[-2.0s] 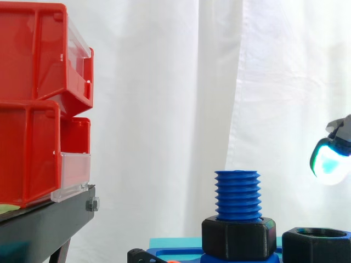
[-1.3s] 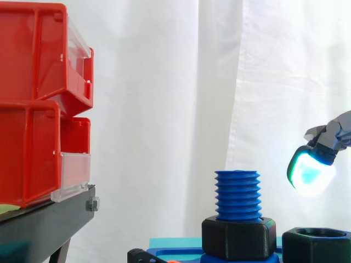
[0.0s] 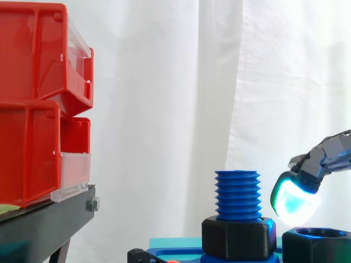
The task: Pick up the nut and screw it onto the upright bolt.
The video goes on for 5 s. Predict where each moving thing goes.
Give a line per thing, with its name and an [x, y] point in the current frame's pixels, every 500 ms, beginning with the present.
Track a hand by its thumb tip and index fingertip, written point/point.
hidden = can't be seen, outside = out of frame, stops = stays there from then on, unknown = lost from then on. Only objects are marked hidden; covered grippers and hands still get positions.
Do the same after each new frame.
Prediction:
black hex nut: [318, 248] [318, 248] [318, 248] [318, 248] [318, 248] [318, 248] [318, 248] [319, 248] [320, 249] [315, 247] [331, 223]
five-fingered robot hand: [350, 236]/[292, 222] [350, 237]/[291, 224] [350, 236]/[291, 223] [350, 231]/[295, 219] [350, 227]/[299, 219] [350, 230]/[302, 222] [350, 245]/[300, 232] [350, 253]/[311, 241] [348, 254]/[315, 244] [344, 249]/[307, 242] [347, 218]/[317, 221]

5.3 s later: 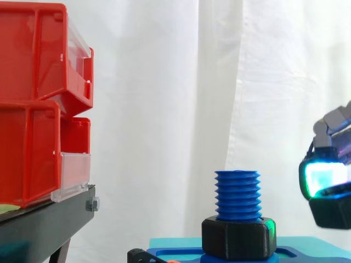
black hex nut: [344, 205] [312, 165] [279, 124] [255, 110] [245, 130] [239, 135] [234, 152] stops
five-fingered robot hand: [350, 195]/[327, 205] [328, 152]/[295, 171] [305, 109]/[262, 137] [287, 95]/[239, 125] [277, 117]/[231, 143] [270, 122]/[225, 147] [265, 142]/[222, 161] [266, 143]/[222, 162] stops

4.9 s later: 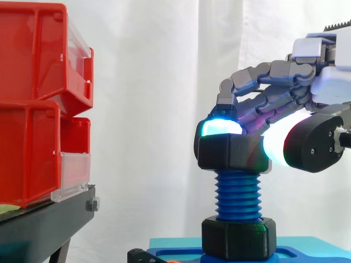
black hex nut: [235, 153] [235, 154] [235, 157] [236, 164] [236, 171] stops
five-fingered robot hand: [267, 145]/[222, 163] [267, 145]/[222, 163] [268, 149]/[221, 166] [269, 157]/[219, 173] [270, 166]/[218, 179] [270, 163]/[217, 178] [269, 151]/[212, 172] [261, 112]/[186, 153] [257, 54]/[176, 132] [264, 59]/[180, 142] [262, 75]/[185, 155]

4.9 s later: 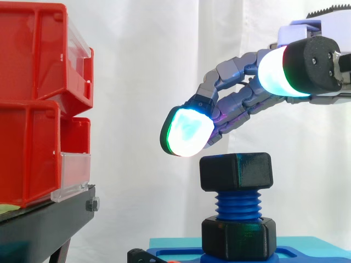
five-fingered robot hand: [262, 74]/[183, 154] [264, 78]/[194, 161] [263, 93]/[214, 167] [260, 93]/[220, 163] [254, 67]/[190, 140] [258, 64]/[181, 142] [257, 98]/[186, 174] [261, 118]/[209, 188] [259, 117]/[227, 183] [253, 92]/[209, 158] [252, 71]/[184, 145]

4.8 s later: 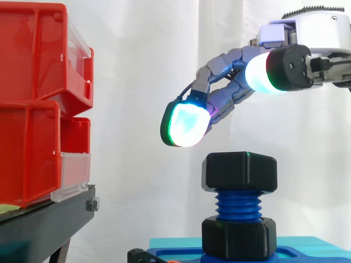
five-fingered robot hand: [248, 75]/[184, 144] [258, 67]/[185, 148] [267, 70]/[187, 156] [268, 85]/[195, 165] [264, 99]/[218, 168] [262, 98]/[221, 165] [260, 77]/[185, 151] [263, 87]/[186, 163] [265, 99]/[190, 174] [266, 109]/[211, 179] [263, 99]/[201, 167]

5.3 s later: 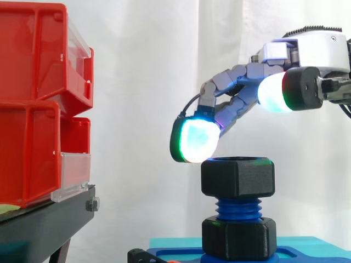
five-fingered robot hand: [261, 93]/[195, 160] [263, 72]/[181, 151] [264, 72]/[180, 156] [262, 85]/[199, 160] [260, 98]/[218, 164] [258, 111]/[237, 169] [256, 88]/[209, 157] [254, 64]/[180, 145] [257, 66]/[173, 151] [262, 84]/[179, 169] [263, 94]/[184, 173]

